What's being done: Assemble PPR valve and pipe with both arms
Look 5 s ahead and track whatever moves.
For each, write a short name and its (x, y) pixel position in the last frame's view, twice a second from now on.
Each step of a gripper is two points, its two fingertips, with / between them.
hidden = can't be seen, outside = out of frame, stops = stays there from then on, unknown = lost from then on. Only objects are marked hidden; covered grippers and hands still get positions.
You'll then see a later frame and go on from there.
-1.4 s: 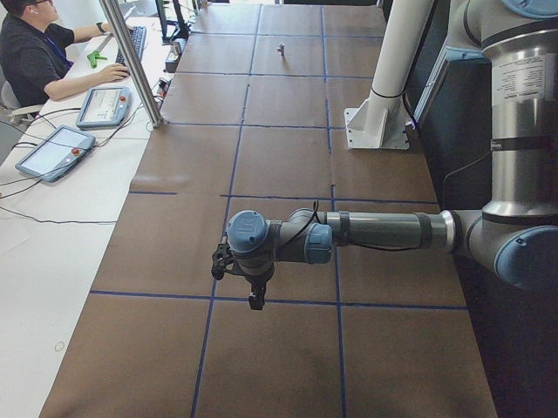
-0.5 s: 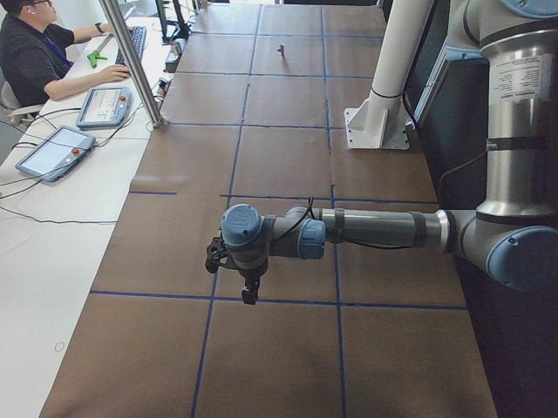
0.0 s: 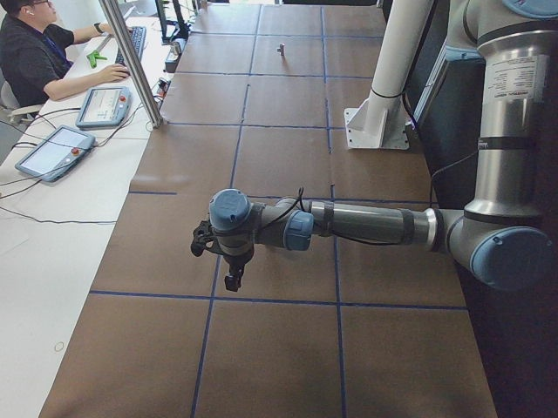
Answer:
white and brass PPR valve: hidden hidden hidden (268, 231) (268, 231) (266, 222) (263, 207) (260, 191) (262, 158) (266, 122) (266, 121)
robot's left gripper: (237, 284)/(247, 255) (237, 267)/(246, 240) (244, 250)/(249, 224) (254, 240)/(257, 216) (264, 237)/(266, 215) (267, 239)/(269, 218) (270, 234)/(271, 223) (264, 204)/(266, 193) (261, 151)/(264, 143) (267, 123)/(269, 117) (266, 119)/(268, 113)

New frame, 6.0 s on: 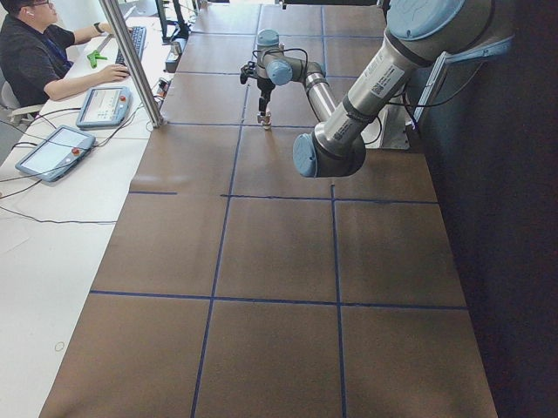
small metal pipe fitting: hidden hidden (281, 50) (281, 50) (281, 50) (281, 50) (281, 50) (281, 50) (279, 48) (273, 50) (266, 53)
robot's left gripper: (264, 116)/(268, 102) (246, 142)/(254, 127) (219, 211)/(234, 191) (249, 293)/(259, 263) (258, 307)/(267, 275) stops
robot's right gripper: (285, 10)/(282, 3) (281, 11)/(277, 4) (273, 14)/(269, 7) (268, 23)/(265, 16) (274, 43)/(271, 35) (287, 50)/(283, 41) (288, 51)/(285, 46) (285, 49)/(283, 46) (282, 47)/(281, 44) (279, 43)/(278, 41) (266, 43)/(265, 40)

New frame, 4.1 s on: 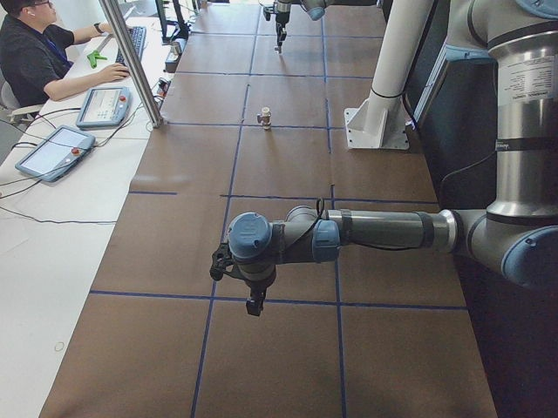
small metal pipe fitting: (278, 48) (271, 51) (265, 54) (261, 62) (265, 83) (266, 95) (265, 99) (264, 102) stops
robot's right gripper: (281, 46)/(280, 44) (277, 42)/(276, 40) (263, 45)/(262, 43) (263, 60)/(262, 57) (267, 79)/(268, 76) (269, 96)/(270, 92) (267, 99)/(268, 95) stops

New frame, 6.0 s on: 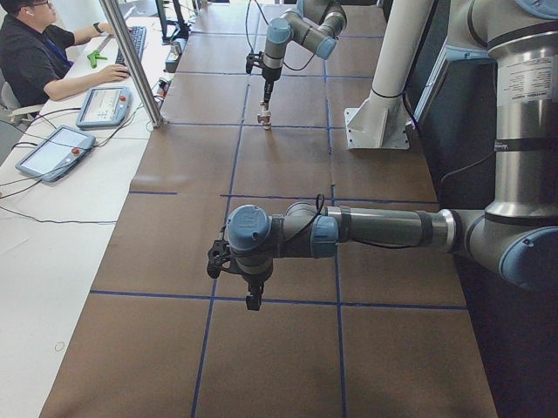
robot's right gripper: (268, 103)/(268, 99) (268, 104)/(269, 100) (267, 104)/(268, 100) (267, 105)/(268, 100) (268, 107)/(269, 102) (267, 109)/(269, 98) (255, 96)/(257, 83) (239, 61)/(239, 50) (247, 27)/(244, 17) (277, 6)/outside (290, 5)/outside

